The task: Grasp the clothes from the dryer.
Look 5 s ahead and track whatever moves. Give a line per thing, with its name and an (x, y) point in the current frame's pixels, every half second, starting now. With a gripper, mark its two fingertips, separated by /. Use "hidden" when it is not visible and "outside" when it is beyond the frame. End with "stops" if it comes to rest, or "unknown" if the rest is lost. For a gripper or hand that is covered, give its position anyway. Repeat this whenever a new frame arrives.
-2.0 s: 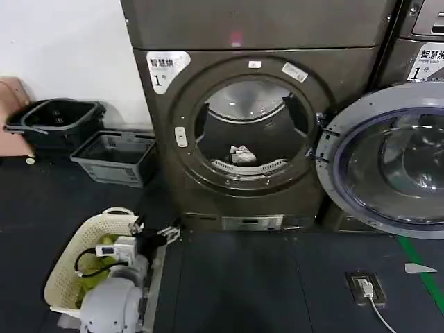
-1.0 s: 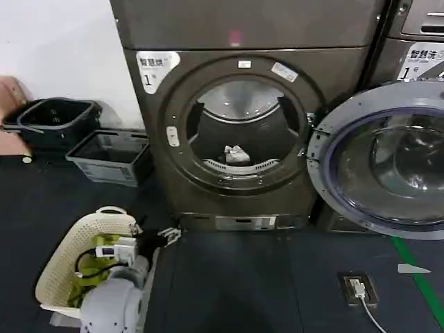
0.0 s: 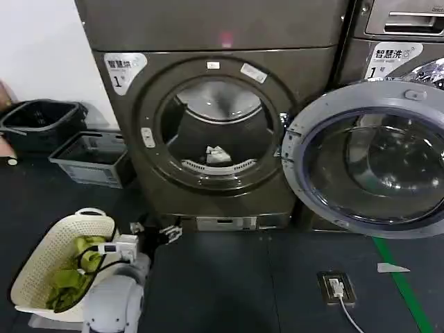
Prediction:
dark garment with white print: (218, 157) (211, 158) (205, 158) (197, 157) (192, 158) (189, 160) (189, 166) (189, 172) (186, 182) (183, 193) (180, 204)

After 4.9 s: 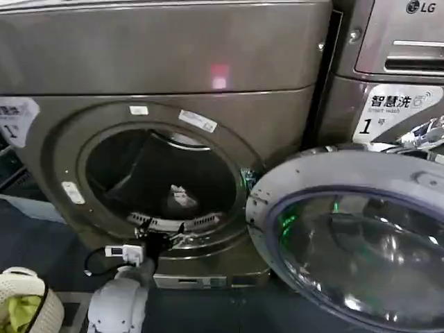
dark garment with white print: (180, 201) (177, 214) (175, 225) (175, 230) (175, 230) (175, 230) (175, 230) (175, 230) (176, 232) (179, 231) (192, 225)
robot's left gripper: (157, 223)/(182, 226) (157, 223)/(182, 226) (157, 219)/(182, 223) (156, 204)/(178, 215) (179, 183)/(188, 205) (188, 187)/(185, 210) (188, 199)/(183, 221) (188, 210)/(183, 232) (184, 228)/(184, 230) (185, 235)/(185, 235) (195, 224)/(195, 224)

